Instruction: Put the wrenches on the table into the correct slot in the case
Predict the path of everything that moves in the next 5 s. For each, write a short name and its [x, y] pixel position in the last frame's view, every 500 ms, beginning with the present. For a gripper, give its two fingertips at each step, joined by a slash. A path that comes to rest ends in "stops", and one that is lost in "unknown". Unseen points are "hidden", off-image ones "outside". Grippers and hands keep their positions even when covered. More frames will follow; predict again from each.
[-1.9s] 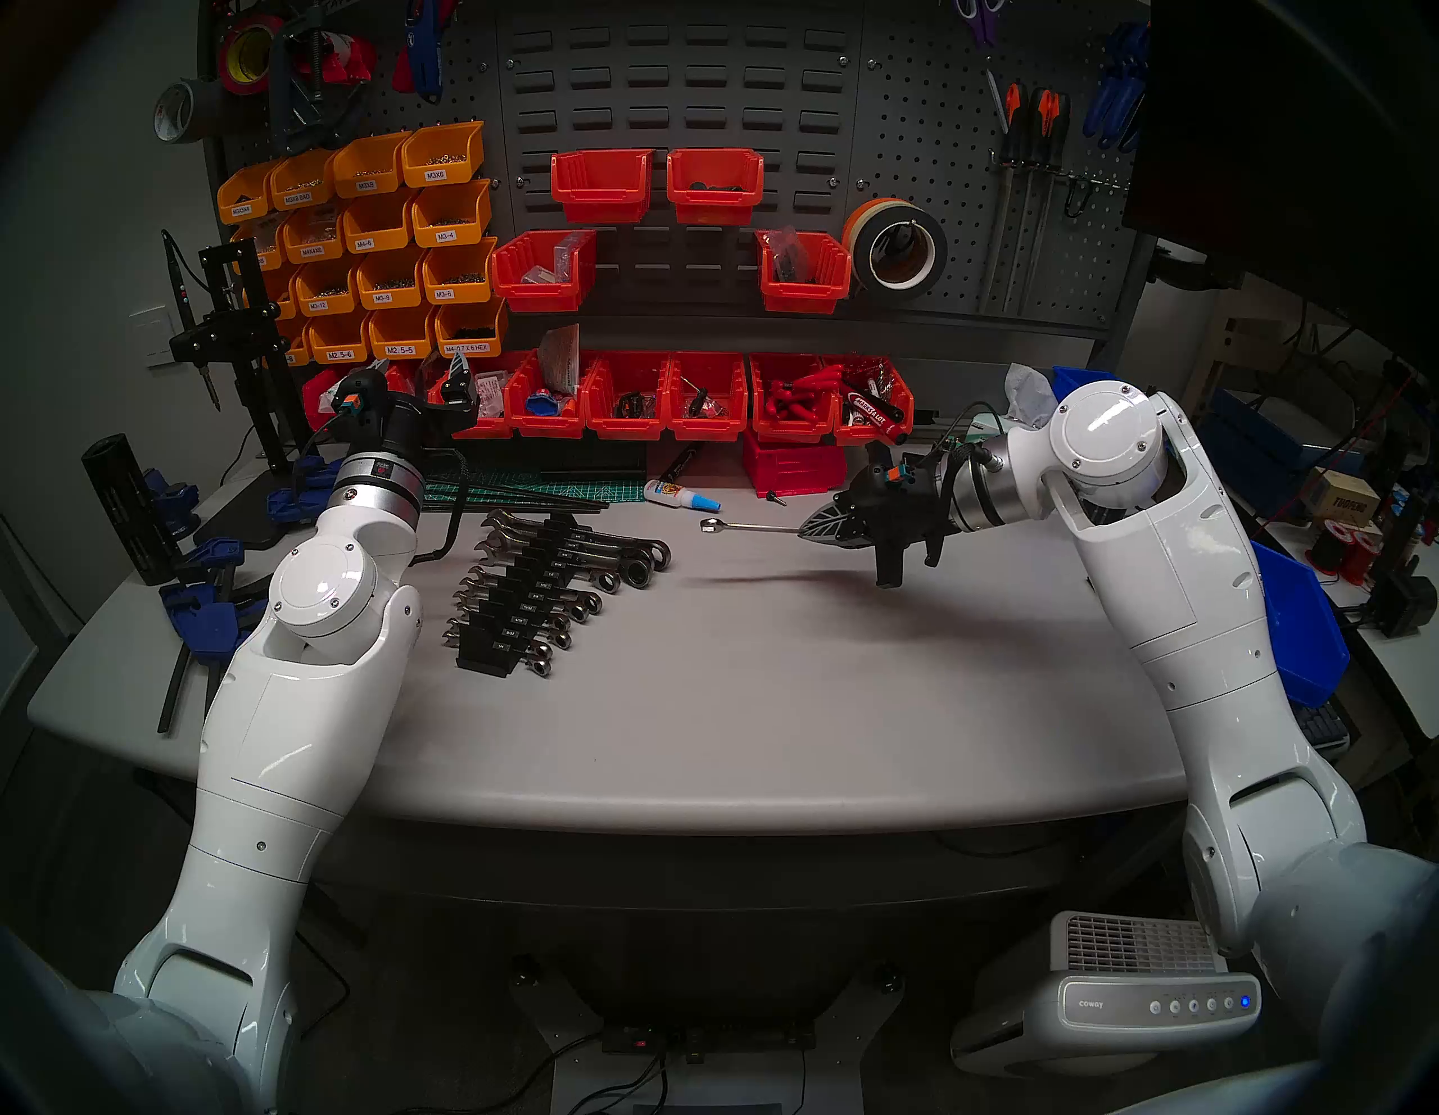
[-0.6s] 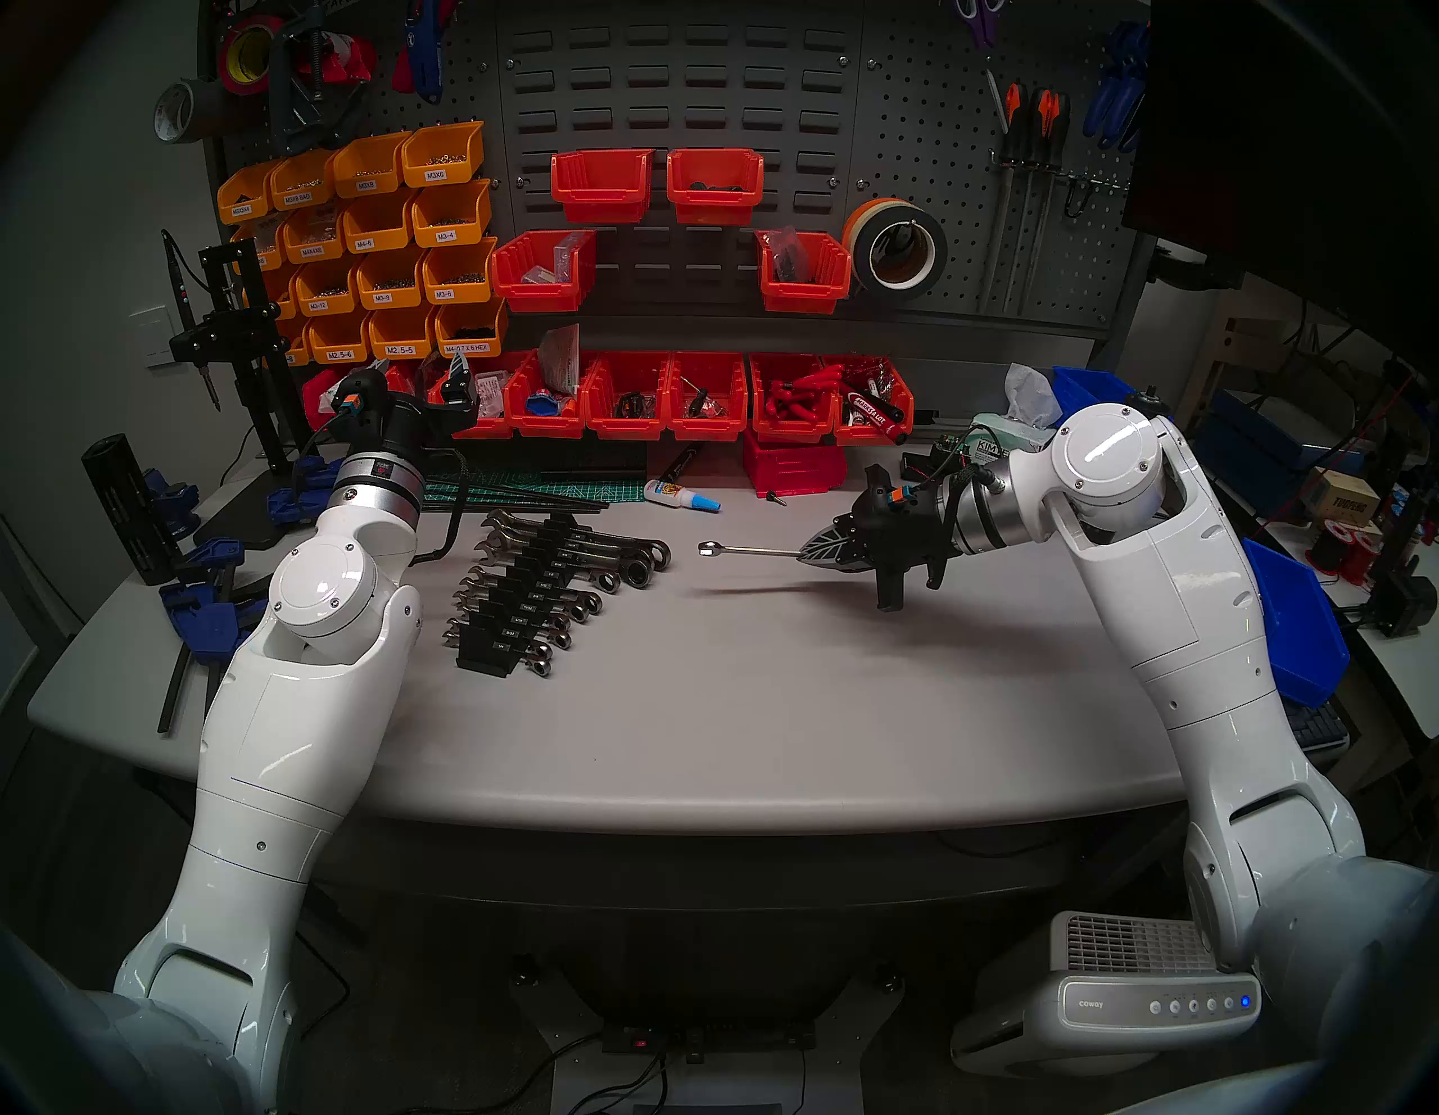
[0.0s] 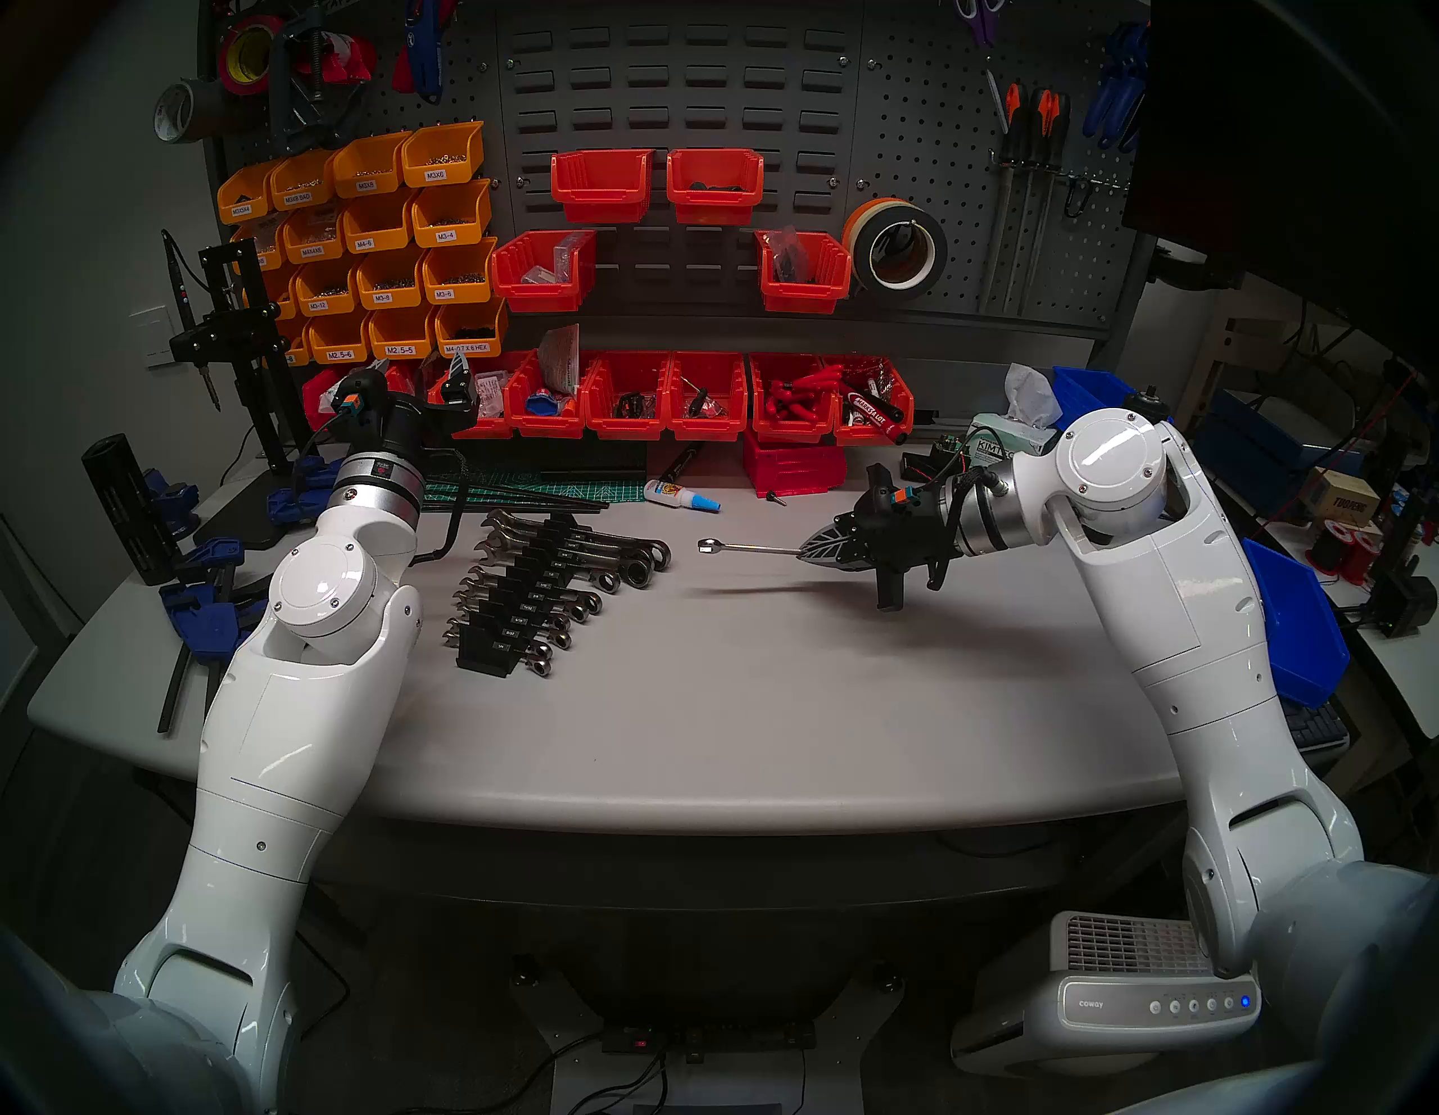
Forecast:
silver combination wrench: [764, 551] [762, 548] [760, 548] [752, 548] [744, 548] [721, 538] [695, 526] [668, 513] [649, 507] [632, 502] [615, 498]
robot's right gripper: [836, 550]/[836, 552] [834, 549]/[834, 551] [833, 549]/[833, 551] [833, 549]/[833, 551] [820, 548]/[820, 550] [787, 535]/[787, 537] [763, 513]/[763, 514] [737, 504]/[737, 505] [714, 506]/[714, 508] [699, 502]/[699, 504] [684, 496]/[684, 498]

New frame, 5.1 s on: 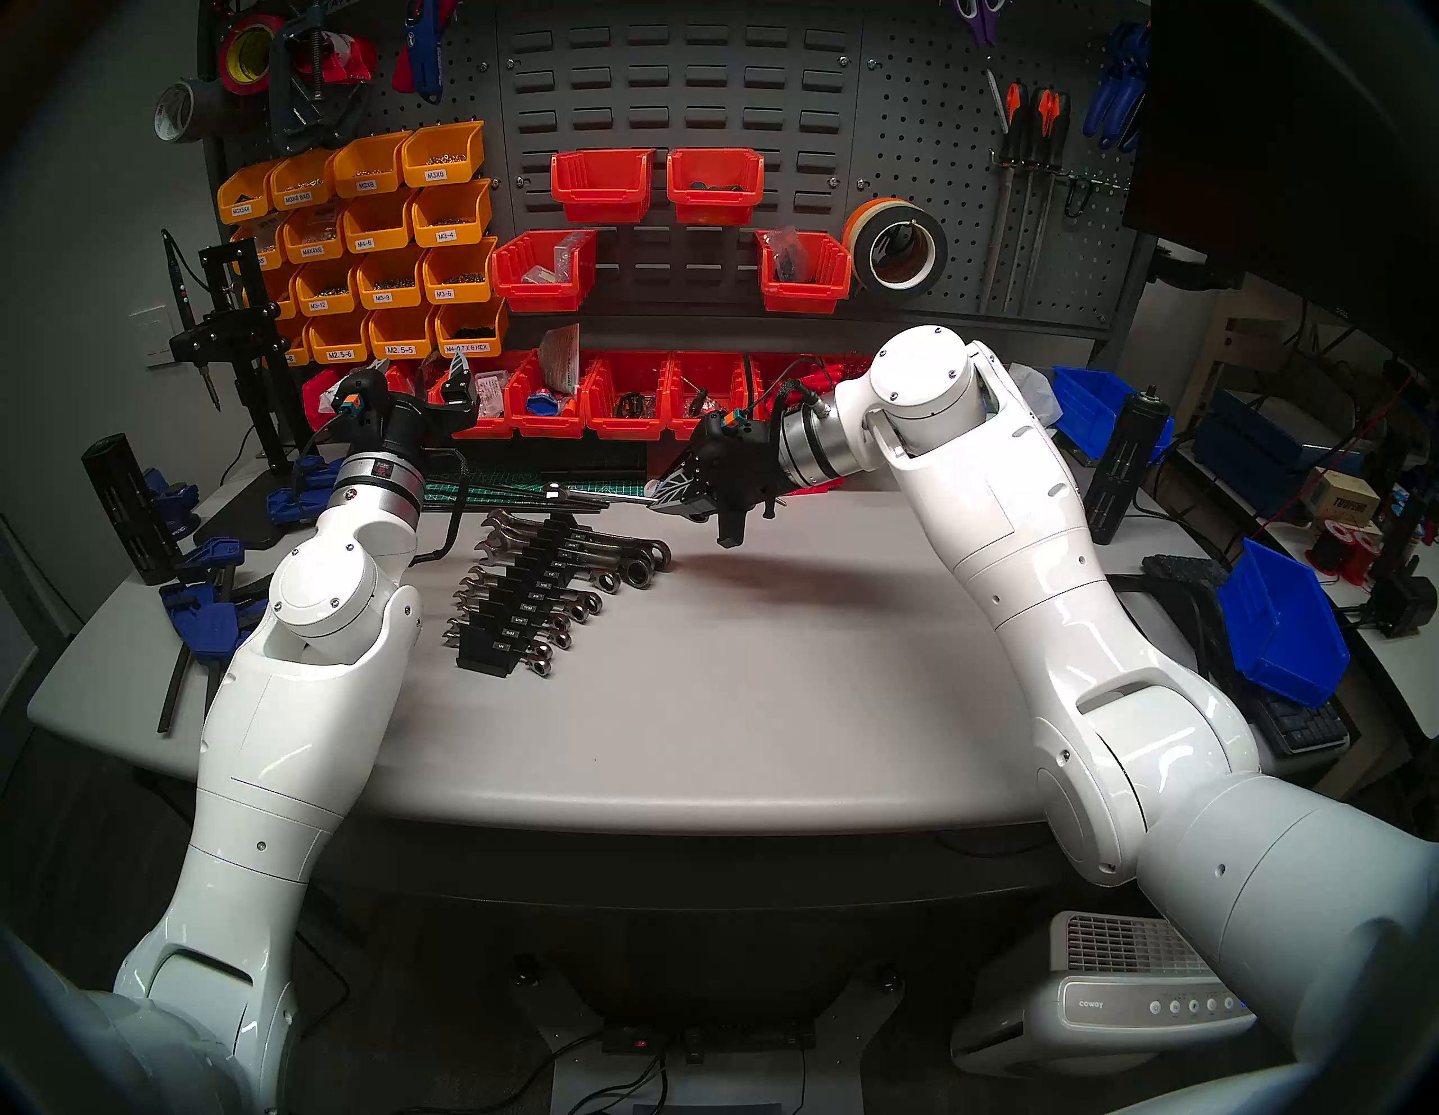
silver combination wrench: [612, 497] [600, 500] [583, 503] [568, 501] [564, 501] [564, 501] [559, 501] [553, 512] [547, 518] [535, 513] [517, 499]
robot's right gripper: [683, 496]/[683, 498] [676, 502]/[676, 504] [656, 505]/[656, 507] [641, 501]/[641, 503] [639, 500]/[639, 502] [638, 500]/[638, 502] [637, 500]/[637, 502] [620, 508]/[620, 510] [621, 514]/[621, 515] [604, 501]/[604, 502] [589, 493]/[588, 495]

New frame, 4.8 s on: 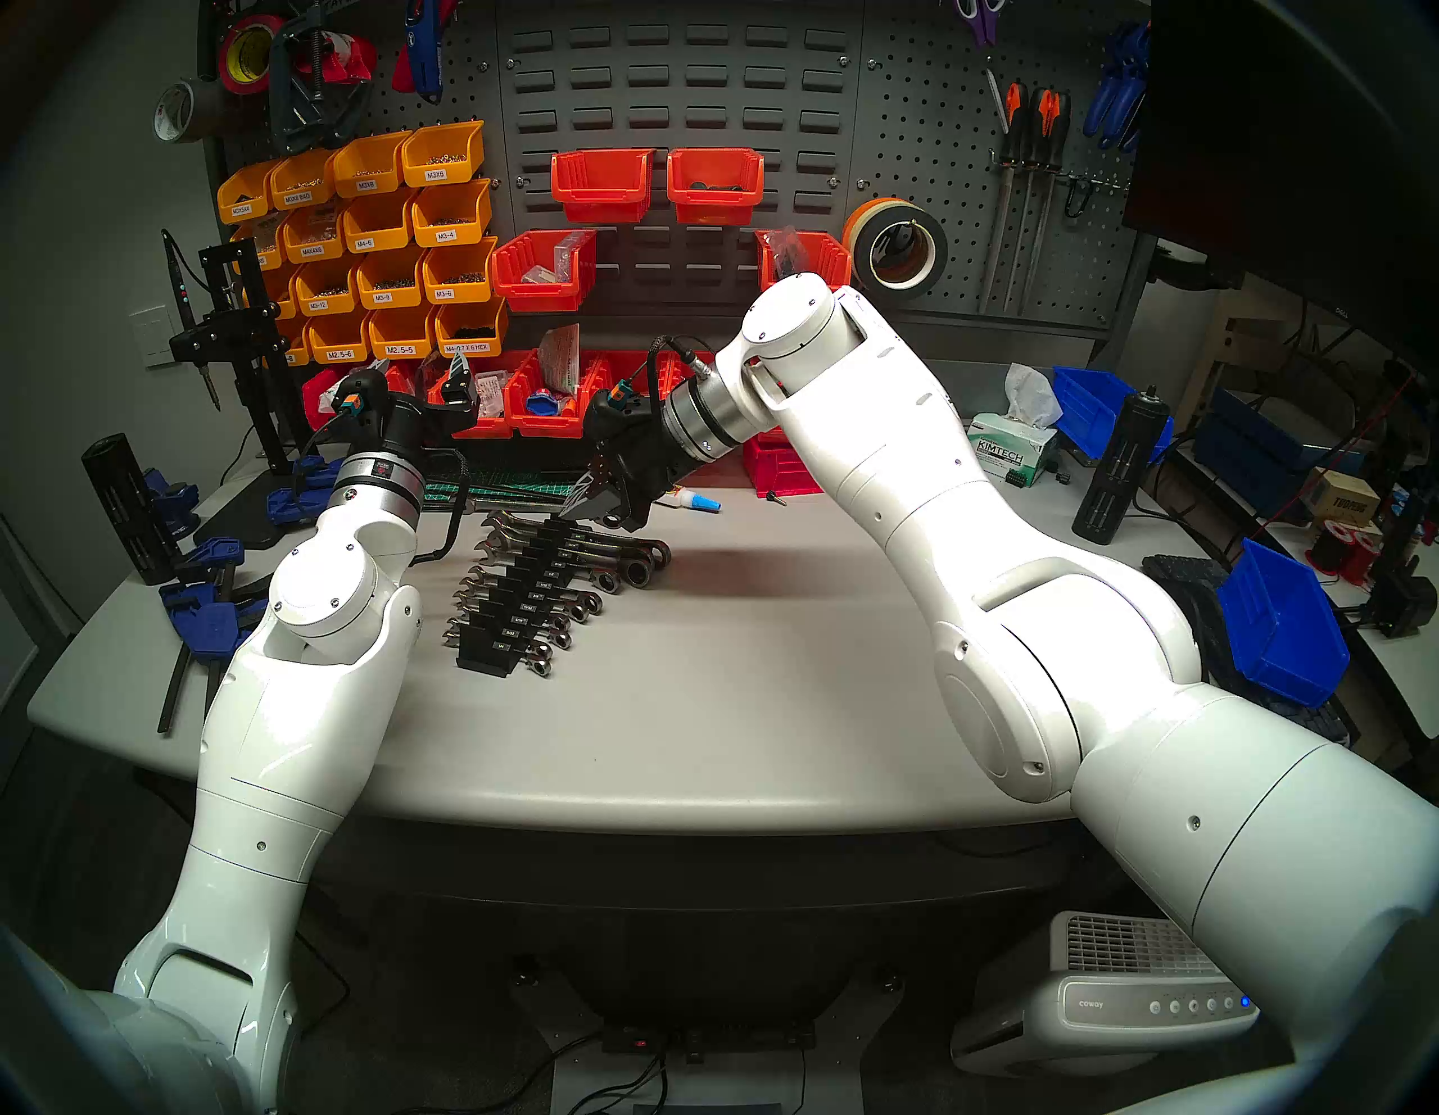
silver combination wrench: [522, 506] [510, 488] [499, 477] [501, 474] [506, 470] [497, 479] [497, 479] [497, 479] [497, 481] [517, 522] [537, 546]
robot's right gripper: [593, 499]/[593, 500] [586, 483]/[585, 485] [569, 476]/[569, 477] [568, 477]/[568, 478] [569, 473]/[568, 475] [555, 483]/[555, 483] [556, 479]/[555, 479] [556, 481]/[555, 482] [555, 482]/[555, 483] [570, 521]/[569, 522] [593, 542]/[592, 544]

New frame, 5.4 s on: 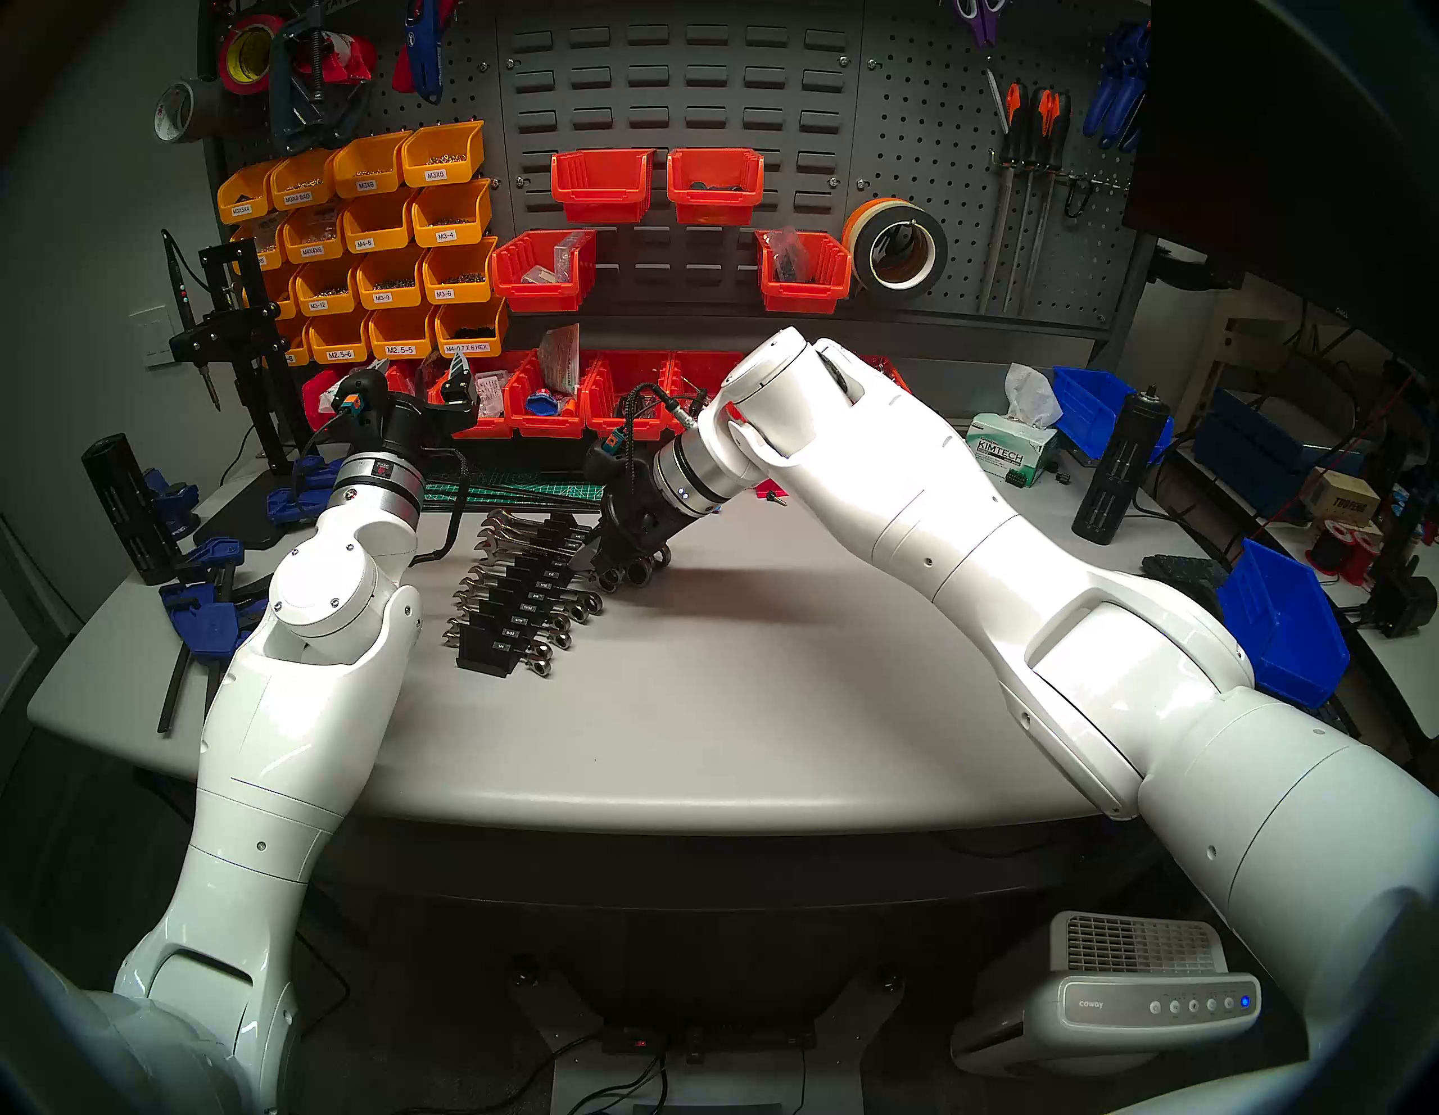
silver combination wrench: [542, 553] [537, 557] [533, 570] [531, 575] [529, 570] [528, 567] [531, 572] stops

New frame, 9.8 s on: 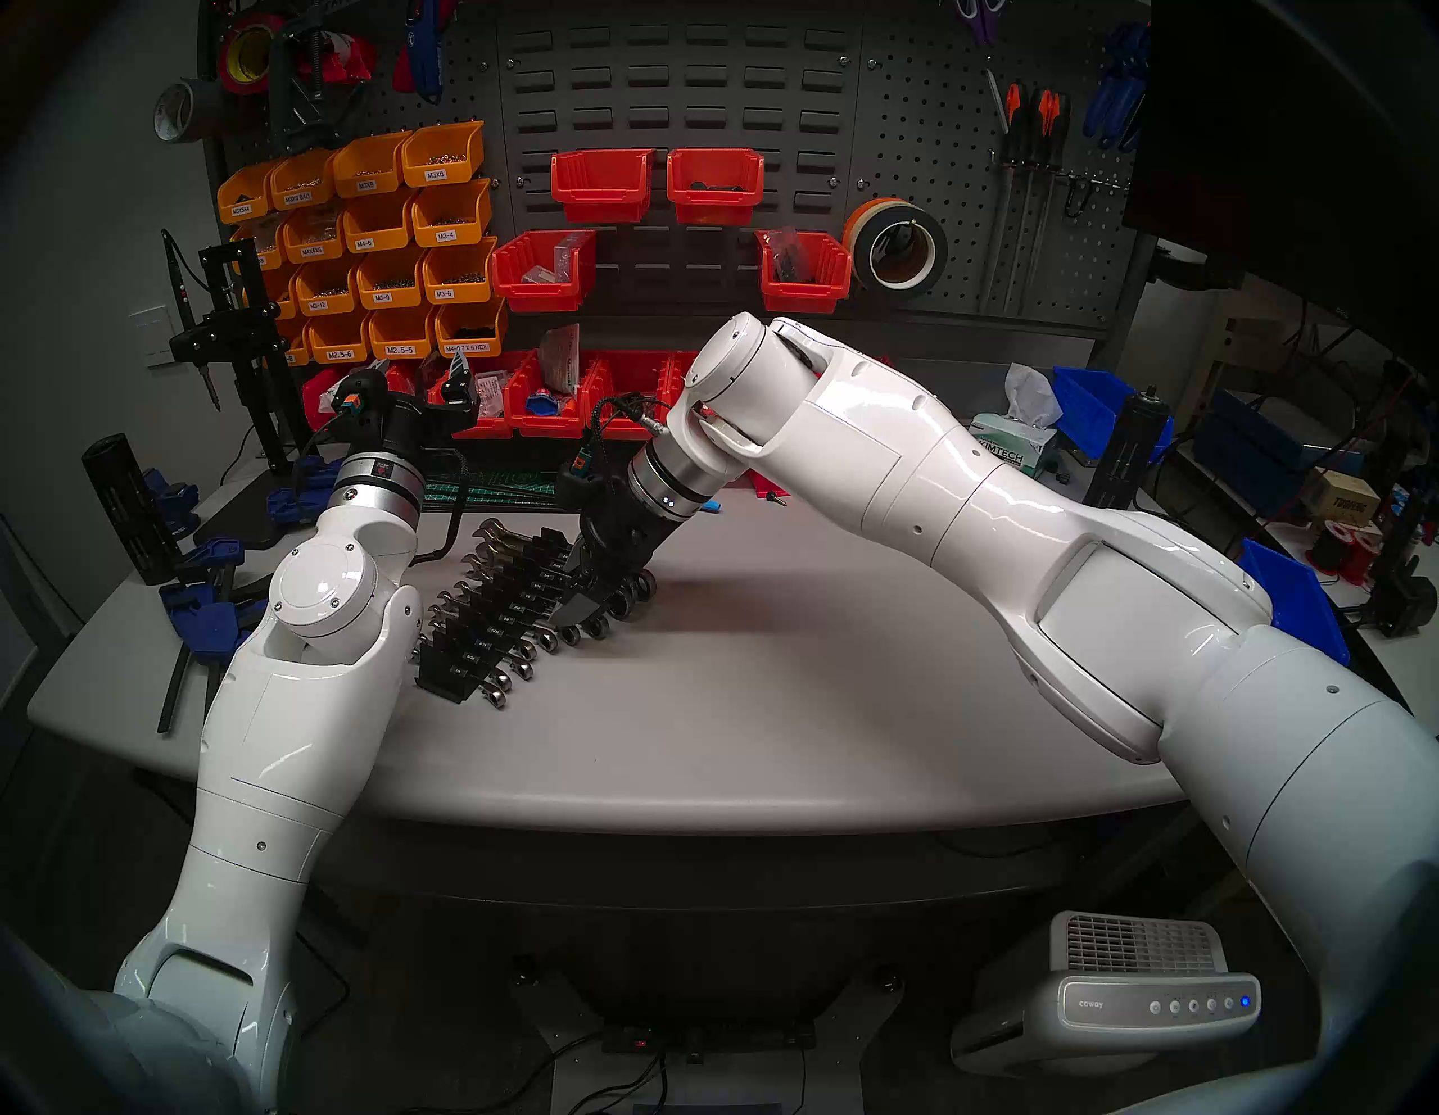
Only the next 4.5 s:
robot's right gripper: [588, 555]/[577, 601] [588, 552]/[576, 601] [584, 529]/[572, 579] [580, 494]/[567, 545] [592, 476]/[577, 526] [603, 460]/[586, 509] [634, 418]/[613, 468] [677, 403]/[651, 452] [711, 433]/[678, 480] [717, 463]/[679, 507]

